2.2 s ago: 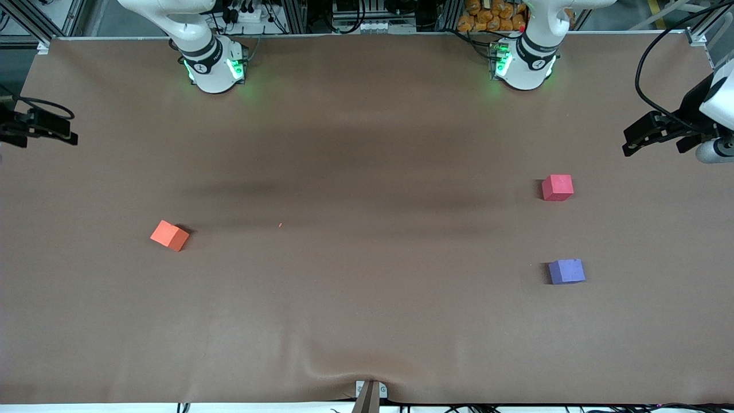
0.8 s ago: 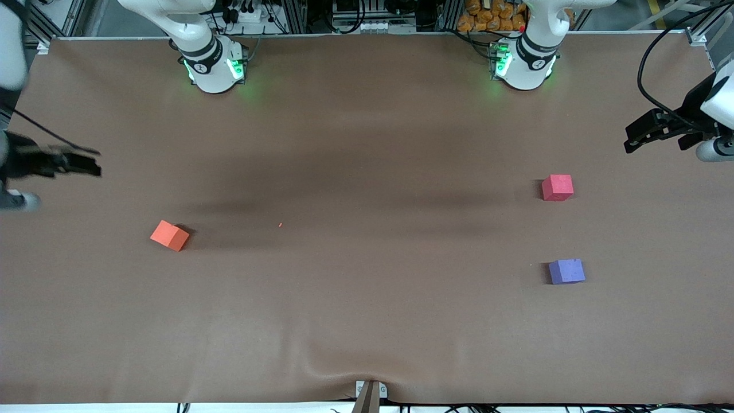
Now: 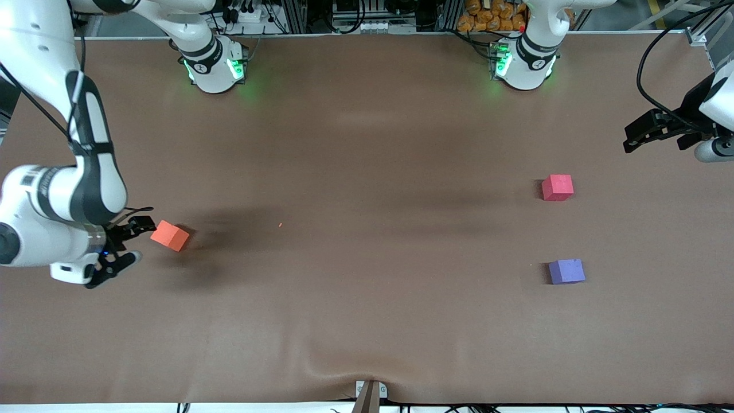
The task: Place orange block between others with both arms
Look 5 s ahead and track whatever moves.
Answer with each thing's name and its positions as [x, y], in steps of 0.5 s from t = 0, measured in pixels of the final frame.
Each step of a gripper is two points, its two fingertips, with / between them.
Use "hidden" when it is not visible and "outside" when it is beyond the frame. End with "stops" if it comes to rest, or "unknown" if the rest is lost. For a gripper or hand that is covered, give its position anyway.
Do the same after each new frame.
orange block: [170, 235] [170, 235] [170, 235] [170, 236] [169, 239] [166, 249] [235, 233] [305, 218] [345, 213] [371, 211] [398, 210]
robot's left gripper: [628, 149]/[677, 146] [627, 149]/[676, 146] [627, 149]/[676, 146] [627, 149]/[676, 146] [628, 149]/[677, 145] [628, 149]/[676, 146] [627, 149]/[676, 146] [626, 150]/[675, 146] [624, 153]/[672, 150] [614, 160]/[661, 158] [605, 166]/[651, 164]
robot's right gripper: [124, 246]/[152, 227] [143, 249]/[165, 227] [154, 248]/[175, 226] [158, 247]/[178, 225] [162, 246]/[176, 230] [158, 256]/[170, 243] [209, 252]/[222, 241] [296, 224]/[311, 218] [354, 205]/[371, 203] [384, 193]/[402, 195] [387, 197]/[409, 199]

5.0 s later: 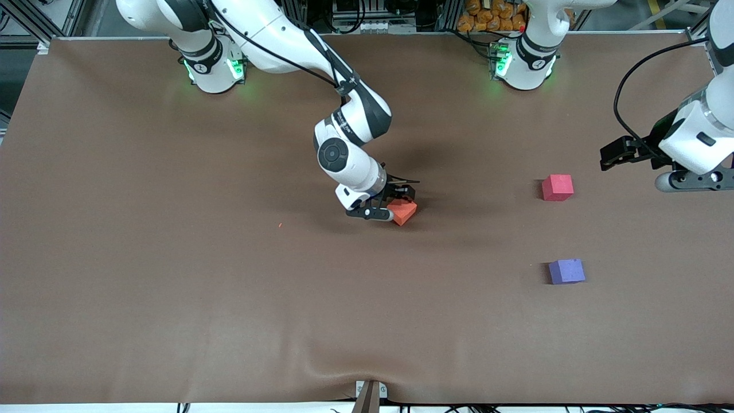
orange block: [400, 210] [401, 209] [401, 209] [401, 209] [401, 209] [401, 210] [403, 214] [447, 227] [517, 245] [550, 237] [568, 231]
robot's left gripper: [604, 167]/[650, 165] [559, 186]/[602, 185] [467, 211]/[503, 199] [406, 224]/[433, 205] [399, 221]/[422, 201] [394, 217]/[415, 197] [395, 219]/[410, 203] [428, 240]/[442, 227] [520, 254]/[536, 246] [565, 244]/[583, 240] [563, 236]/[581, 234]
robot's right gripper: [387, 197]/[410, 198] [376, 200]/[405, 203] [303, 177]/[337, 179] [157, 146]/[196, 150] [76, 136]/[121, 133] [47, 139]/[95, 136] [37, 140]/[84, 139] [38, 141]/[85, 140] [36, 141]/[83, 140] [42, 142]/[88, 140] [43, 142]/[89, 139]

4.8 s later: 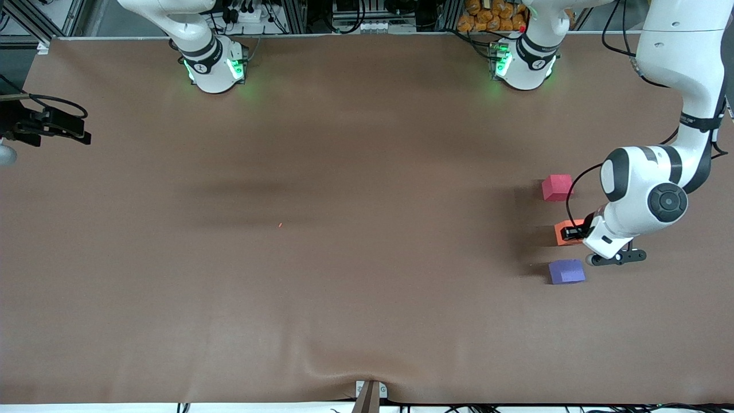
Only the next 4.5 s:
robot's left gripper: [566, 237]/[584, 235] [555, 235]/[573, 235] [556, 234]/[574, 234] [562, 240]/[594, 240] [579, 237]/[617, 236] [595, 220]/[639, 216] [601, 201]/[646, 197] [605, 192]/[652, 188] [601, 156]/[649, 153] [599, 162]/[645, 158]

